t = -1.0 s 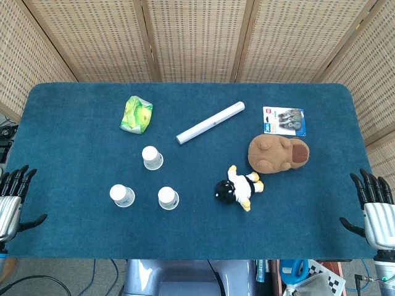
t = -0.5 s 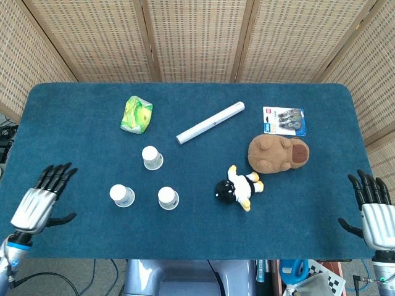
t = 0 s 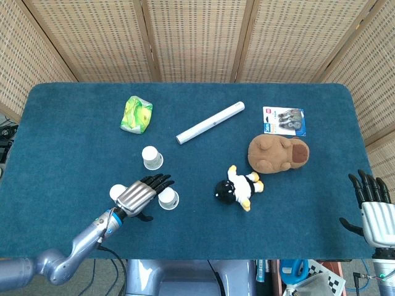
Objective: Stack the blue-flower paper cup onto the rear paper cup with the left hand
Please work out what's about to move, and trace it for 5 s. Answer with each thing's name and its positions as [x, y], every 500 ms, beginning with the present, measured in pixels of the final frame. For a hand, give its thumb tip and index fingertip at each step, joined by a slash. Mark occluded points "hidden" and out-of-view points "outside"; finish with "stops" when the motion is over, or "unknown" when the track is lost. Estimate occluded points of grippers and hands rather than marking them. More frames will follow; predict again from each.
blue-flower paper cup: [168, 198] [168, 198] [171, 196] [172, 189] [156, 158] [145, 146] [146, 148] [148, 152] stops
left robot hand: [152, 218]/[173, 182] [166, 210]/[182, 183] [169, 206]/[182, 183] [170, 199]/[180, 176] [155, 168]/[162, 145] [145, 156]/[150, 134] [146, 158]/[151, 137] [149, 160]/[159, 123] [156, 168]/[171, 126] [135, 182]/[147, 139] [146, 188]/[157, 148]

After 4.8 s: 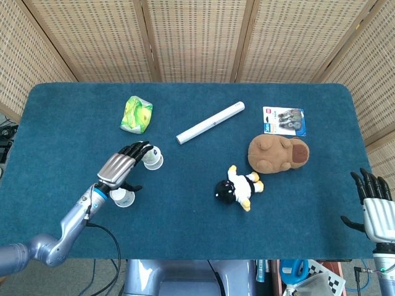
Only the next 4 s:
white paper cup: [122, 195] [122, 195] [122, 195] [122, 195] [122, 194] [125, 169] [137, 152] [142, 148] [146, 148]
left robot hand: [142, 187]/[152, 147] [152, 189]/[165, 149] [126, 209]/[144, 170] [118, 212]/[135, 175] [121, 203]/[129, 184] [126, 177]/[130, 162] [138, 160]/[144, 145] [143, 156]/[148, 141] [145, 155]/[154, 134]

